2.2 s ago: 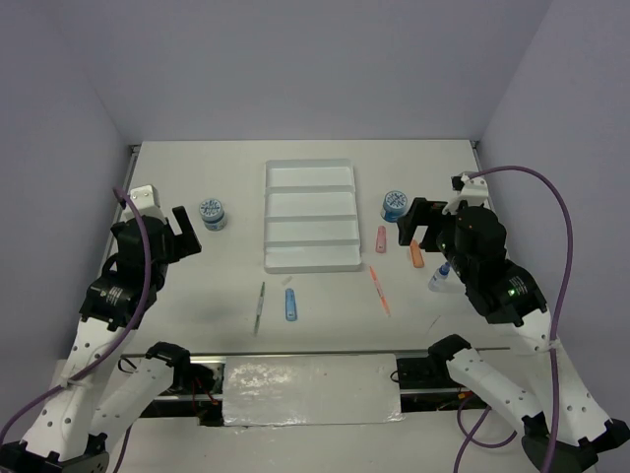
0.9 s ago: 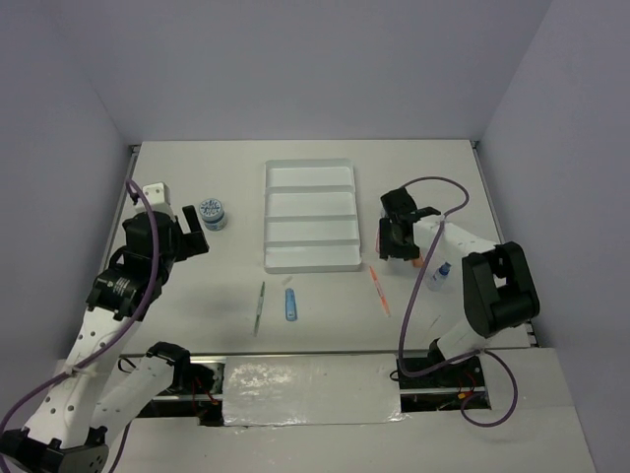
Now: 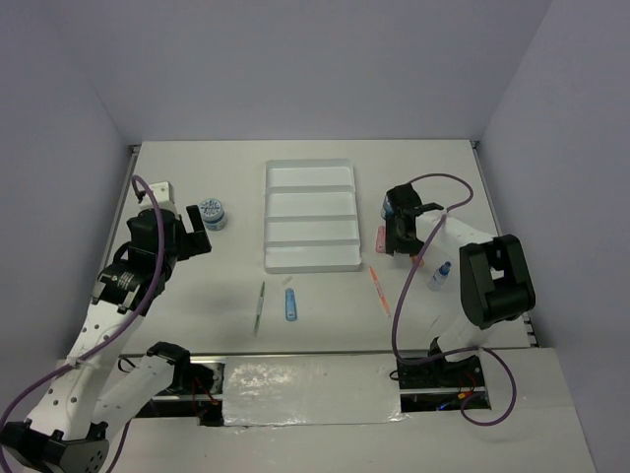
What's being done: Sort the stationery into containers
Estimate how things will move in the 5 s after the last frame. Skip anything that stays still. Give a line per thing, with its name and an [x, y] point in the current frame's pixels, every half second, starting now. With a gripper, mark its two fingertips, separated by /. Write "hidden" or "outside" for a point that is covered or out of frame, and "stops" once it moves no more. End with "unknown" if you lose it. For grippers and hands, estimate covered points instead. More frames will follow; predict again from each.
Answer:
green pen: [260, 306] [260, 306] [260, 306] [260, 306] [260, 306] [257, 306] [255, 306] [256, 302] [268, 287] [290, 270] [296, 269]
clear pen cap: hidden hidden hidden hidden hidden hidden hidden hidden hidden [322, 203] [303, 215]
robot's left gripper: [166, 239]/[203, 232] [169, 239]/[206, 232] [170, 239]/[207, 233] [171, 239]/[208, 232] [187, 247]/[222, 240] [233, 306]/[263, 306] [247, 305]/[267, 306] [259, 304]/[259, 304] [267, 269]/[267, 269] [292, 270]/[292, 270] [296, 268]/[296, 268]
robot's right gripper: [394, 254]/[411, 254] [395, 256]/[411, 256] [397, 255]/[412, 255] [401, 254]/[403, 254] [398, 251]/[399, 252] [371, 226]/[372, 226] [365, 230]/[367, 230] [362, 232]/[364, 232] [351, 206]/[352, 206] [318, 200]/[319, 200] [301, 217]/[301, 217]

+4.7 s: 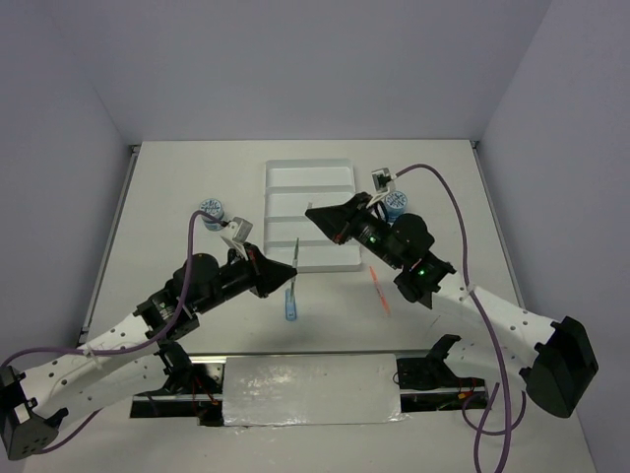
clear pen cap: [309, 209] [301, 217] [300, 221] [298, 224] stops
robot's right gripper: [308, 210]/[309, 209] [300, 218]/[301, 218] [299, 222]/[299, 221] [297, 223]/[298, 223] [295, 227]/[295, 226] [297, 224]/[298, 223] [297, 224]/[298, 223] [297, 226]/[297, 225] [295, 228]/[296, 227] [294, 229]/[295, 228] [294, 224]/[295, 223]

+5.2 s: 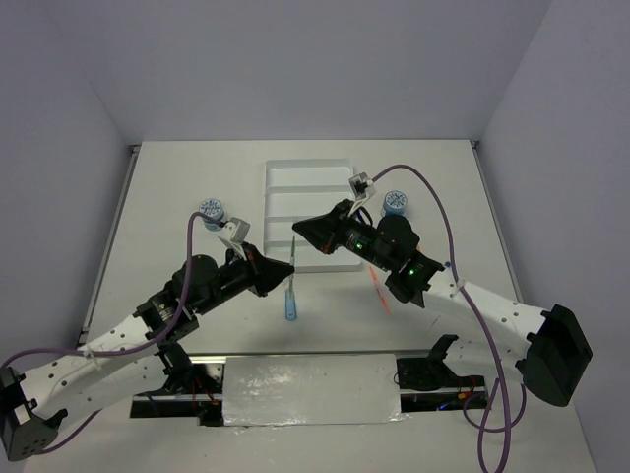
green pen: [292, 267] [292, 268] [292, 267] [291, 264] [290, 261] [290, 258] [290, 256] [295, 252] stops
robot's left gripper: [292, 267]/[292, 267] [292, 267]/[292, 267] [292, 266]/[292, 266] [290, 265]/[290, 265] [289, 261]/[289, 261] [289, 256]/[289, 256] [289, 254]/[289, 254] [297, 253]/[297, 253] [296, 248]/[296, 248] [307, 245]/[309, 246] [307, 249]/[309, 251]
robot's right gripper: [294, 224]/[295, 223] [292, 228]/[293, 228] [292, 231]/[293, 230] [292, 231]/[293, 230] [289, 230]/[290, 230] [289, 229]/[290, 229] [289, 228]/[290, 228] [286, 232]/[292, 225] [289, 232]/[289, 231] [289, 232]/[290, 231] [285, 237]/[296, 225]

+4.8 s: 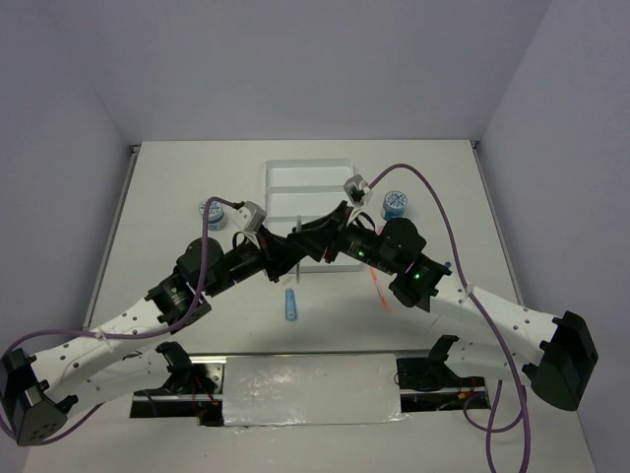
green pen: [298, 251] [298, 254] [298, 256] [297, 256] [292, 260] [286, 261] [277, 256] hidden hidden hidden hidden
robot's left gripper: [307, 246]/[309, 248] [308, 250]/[309, 252] [307, 251]/[309, 253] [307, 252]/[308, 254] [300, 256]/[302, 258] [293, 255]/[295, 257] [288, 249]/[289, 251] [286, 247]/[287, 249] [310, 229]/[312, 232] [318, 238]/[319, 240] [316, 242]/[317, 246]
robot's right gripper: [287, 235]/[292, 229] [286, 233]/[296, 221] [288, 228]/[296, 219] [292, 224]/[292, 224] [289, 234]/[289, 233] [283, 233]/[283, 232] [273, 226]/[273, 226] [271, 223]/[271, 222] [351, 181]/[372, 177] [373, 195]/[398, 189] [374, 200]/[399, 192]

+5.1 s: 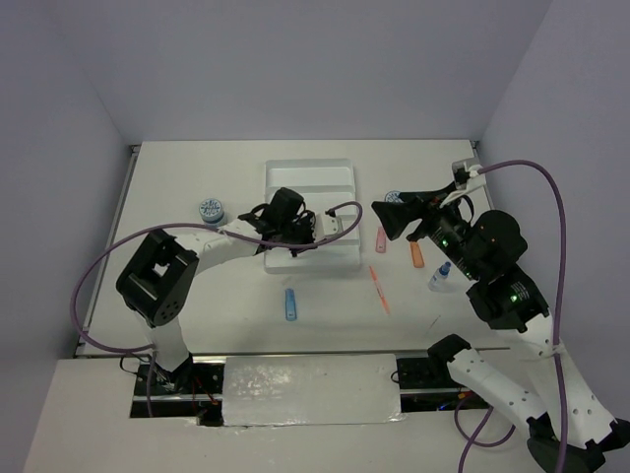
robot's left gripper: [316, 243]/[316, 247] [311, 229]/[318, 258] [243, 176]/[279, 180] [251, 245]/[282, 249] [259, 254]/[290, 262] [262, 255]/[293, 264] [273, 261]/[302, 273] [286, 275]/[298, 283] [283, 273]/[296, 281] [283, 277]/[292, 282] [285, 279]/[289, 281]
robot's right gripper: [373, 200]/[399, 192] [372, 199]/[398, 192] [353, 229]/[377, 226] [357, 269]/[385, 267] [364, 287]/[382, 285] [373, 293]/[375, 292] [372, 287]/[372, 287] [377, 282]/[377, 282] [374, 284]/[374, 284] [372, 287]/[372, 287] [370, 289]/[371, 289]

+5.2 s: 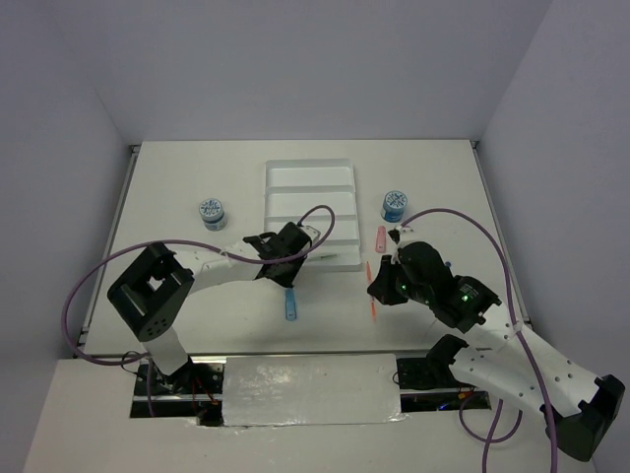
orange pen: [371, 292] [352, 280] [333, 268] [318, 264] [316, 259] [317, 258] [318, 255] [319, 249] [320, 242] [316, 233] [312, 233]
robot's left gripper: [286, 279]/[289, 281] [314, 259]/[317, 260] [306, 207]/[309, 207] [311, 212]/[314, 213] [313, 214]/[316, 215] [314, 214]/[316, 215] [315, 215]/[318, 216] [316, 213]/[318, 215] [317, 213]/[319, 214] [310, 219]/[318, 225] [313, 222]/[314, 223]
robot's right gripper: [370, 289]/[370, 289] [365, 277]/[365, 277] [332, 264]/[332, 264] [316, 261]/[316, 261] [315, 255]/[315, 254] [315, 254]/[315, 253] [316, 251]/[316, 251] [318, 243]/[318, 243] [320, 235]/[320, 235] [314, 231]/[314, 231] [310, 231]/[310, 231]

